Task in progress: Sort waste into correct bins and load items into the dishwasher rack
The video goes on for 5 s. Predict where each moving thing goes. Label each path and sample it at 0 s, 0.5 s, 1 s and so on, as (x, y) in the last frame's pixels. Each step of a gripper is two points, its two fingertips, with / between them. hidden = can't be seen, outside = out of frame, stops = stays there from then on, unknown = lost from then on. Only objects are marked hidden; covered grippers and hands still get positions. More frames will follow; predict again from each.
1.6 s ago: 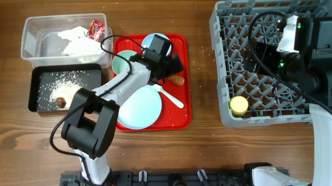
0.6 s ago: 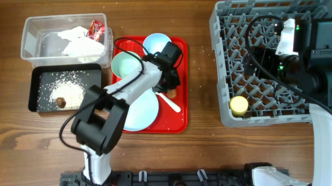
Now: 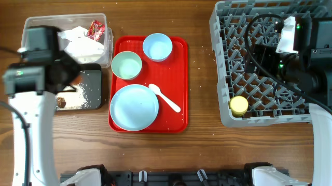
orange carrot: (67, 76) (64, 84) (61, 91) stops
light blue plate: (134, 107) (134, 107) (134, 107) (134, 107) (134, 107) (134, 107) (134, 107) (137, 108) (216, 67) (290, 29) hidden
robot's left gripper: (66, 74)/(69, 71) (60, 93)/(62, 90) (58, 95)/(68, 82) (100, 74)/(118, 67) (93, 74)/(112, 67) (88, 71)/(106, 64) (79, 71)/(101, 61) stops
robot's right gripper: (245, 56)/(274, 61) (245, 56)/(274, 61) (245, 56)/(274, 61) (203, 60)/(226, 62) (155, 97)/(172, 99) (151, 101)/(163, 102) (152, 107)/(159, 107) (162, 109)/(162, 109) (290, 45)/(290, 45) (306, 11)/(306, 11) (285, 21)/(315, 16)

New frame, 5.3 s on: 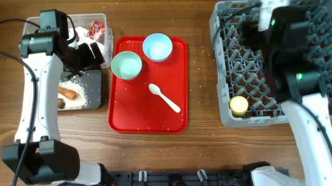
light blue bowl: (157, 47) (157, 47) (159, 52) (162, 63) (201, 32) hidden (254, 26) (246, 32) (234, 42) stops
robot's right gripper: (247, 21)/(284, 14) (159, 46)/(181, 45) (163, 56)/(174, 58) (172, 65)/(173, 65) (201, 48)/(201, 48) (282, 4)/(283, 4) (263, 17)/(264, 17) (249, 24)/(252, 21) (226, 34)/(241, 17) (165, 49)/(183, 38) (132, 68)/(144, 68)

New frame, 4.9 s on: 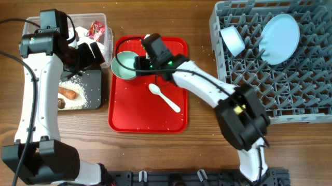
light green bowl: (127, 65) (155, 55) (178, 47) hidden (266, 58) hidden hidden hidden (239, 79) stops
white plastic spoon: (164, 98) (164, 98) (164, 98) (164, 98) (164, 98) (164, 98) (164, 98) (164, 98) (164, 98) (195, 86) (247, 66)
robot's right gripper: (134, 66)/(148, 64) (140, 75)/(140, 75) (239, 51)/(240, 51) (284, 58)/(285, 58) (276, 60)/(277, 59) (272, 61)/(273, 61) (254, 67)/(261, 63) (217, 68)/(245, 61) (159, 90)/(173, 82) (158, 97)/(159, 97) (249, 55)/(250, 55)

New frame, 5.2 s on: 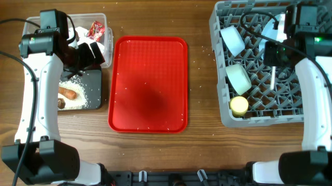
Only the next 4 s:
white plastic spoon: (273, 70) (260, 79) stops
robot's left gripper: (77, 71)/(102, 60) (77, 71)/(102, 60) (77, 71)/(102, 59) (77, 71)/(102, 60) (77, 71)/(102, 60) (67, 55)/(98, 51) (87, 97)/(113, 96) (88, 99)/(114, 98) (88, 99)/(114, 98)
robot's right gripper: (270, 57)/(281, 57) (262, 62)/(296, 64) (295, 76)/outside (236, 95)/(263, 92) (233, 97)/(259, 94) stops

